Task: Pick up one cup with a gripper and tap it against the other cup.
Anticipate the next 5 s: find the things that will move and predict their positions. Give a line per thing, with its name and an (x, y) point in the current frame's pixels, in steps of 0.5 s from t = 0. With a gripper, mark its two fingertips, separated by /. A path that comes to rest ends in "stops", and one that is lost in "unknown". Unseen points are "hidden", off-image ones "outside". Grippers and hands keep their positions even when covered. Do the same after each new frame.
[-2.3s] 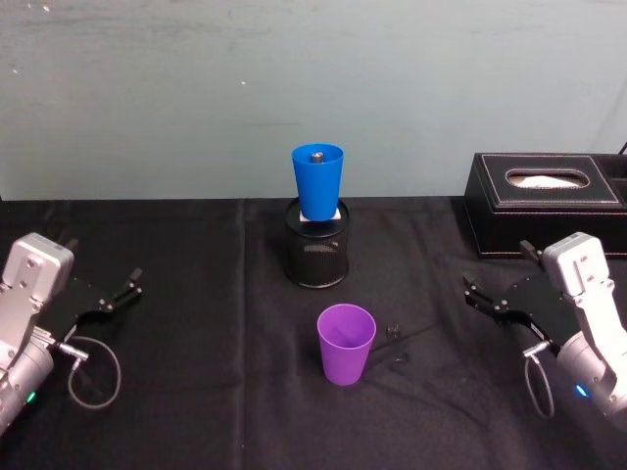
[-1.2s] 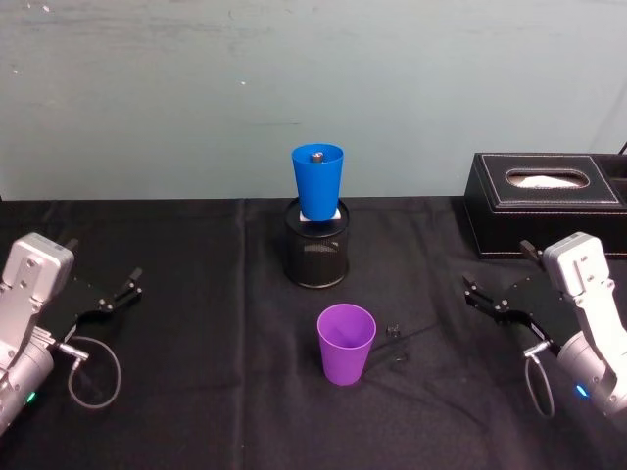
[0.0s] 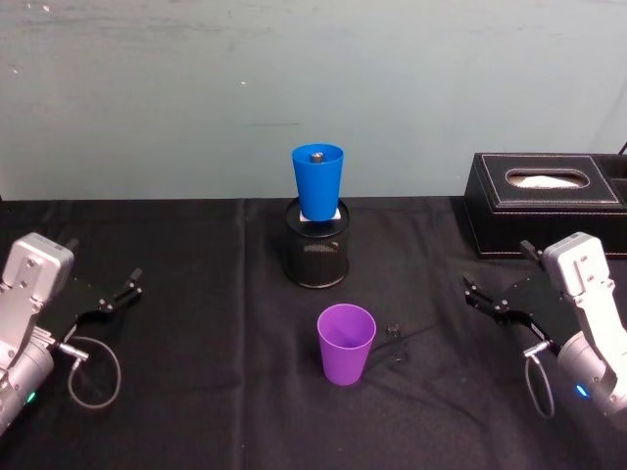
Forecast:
purple cup: (346, 343) (346, 343) (346, 343) (346, 343) (346, 343) (346, 343) (346, 343) (346, 343) (346, 343) (346, 342) (345, 319)
robot's right gripper: (468, 278)/(522, 248) (468, 278)/(522, 248) (468, 278)/(522, 248) (469, 276)/(523, 246) (461, 288)/(514, 255) (373, 372)/(412, 327) (337, 366)/(375, 323) (320, 347)/(359, 305) (318, 344)/(357, 304) (319, 343)/(355, 305) (319, 332)/(349, 300)

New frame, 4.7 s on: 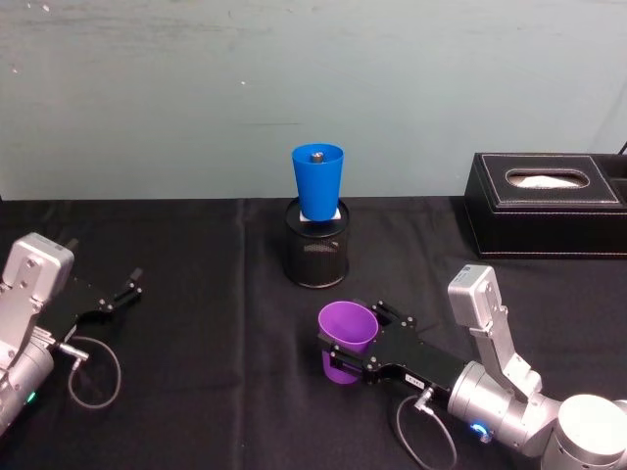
purple cup: (347, 341) (345, 305) (342, 269) (338, 252) stops
robot's right gripper: (321, 340)/(352, 307) (319, 317)/(348, 284) (318, 266)/(348, 234) (310, 245)/(342, 215) stops

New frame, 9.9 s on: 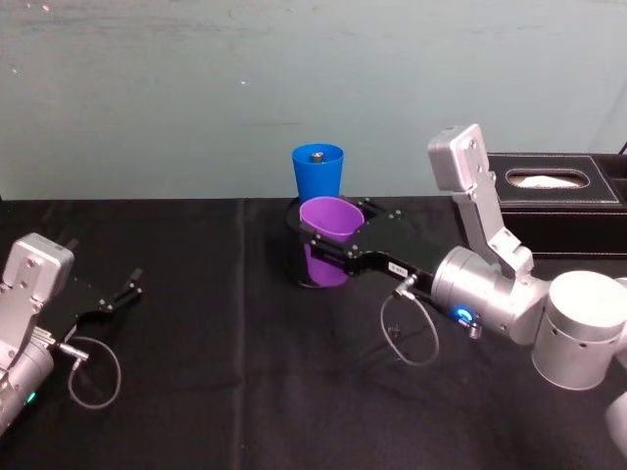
purple cup: (330, 239) (330, 211) (327, 187) (323, 189) (318, 190) (312, 191) (306, 192) (303, 192) (306, 191) stops
blue cup: (317, 180) (317, 180) (315, 169) (306, 172) (301, 174) (306, 176) (312, 177) stops
robot's right gripper: (304, 232)/(337, 206) (305, 201)/(339, 178) (303, 177)/(336, 159) (300, 174)/(333, 156) (293, 181)/(326, 164) (284, 187)/(317, 169) (280, 182)/(312, 164) (277, 182)/(310, 163) (281, 178)/(315, 160) stops

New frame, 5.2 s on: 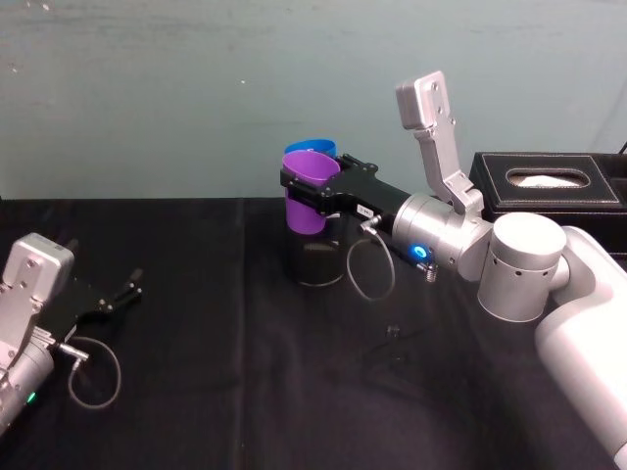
purple cup: (310, 190) (310, 190) (310, 190) (310, 190) (310, 190) (310, 190) (316, 192) (334, 213) (347, 254) (349, 288) (351, 322)
robot's right gripper: (285, 178)/(318, 161) (284, 178)/(318, 160) (284, 178)/(318, 160) (284, 178)/(318, 160) (284, 178)/(318, 161) (284, 178)/(318, 161) (286, 180)/(319, 161) (310, 197)/(344, 175) (326, 254)/(359, 228) (333, 293)/(365, 266) (327, 317)/(359, 289)

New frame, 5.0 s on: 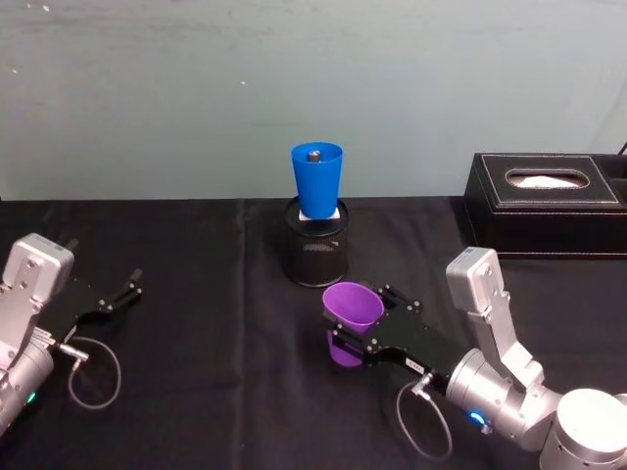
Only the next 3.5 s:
robot's right gripper: (327, 317)/(359, 289) (325, 324)/(356, 297) (320, 329)/(362, 292) (337, 283)/(385, 248) (409, 260)/(465, 244) stops

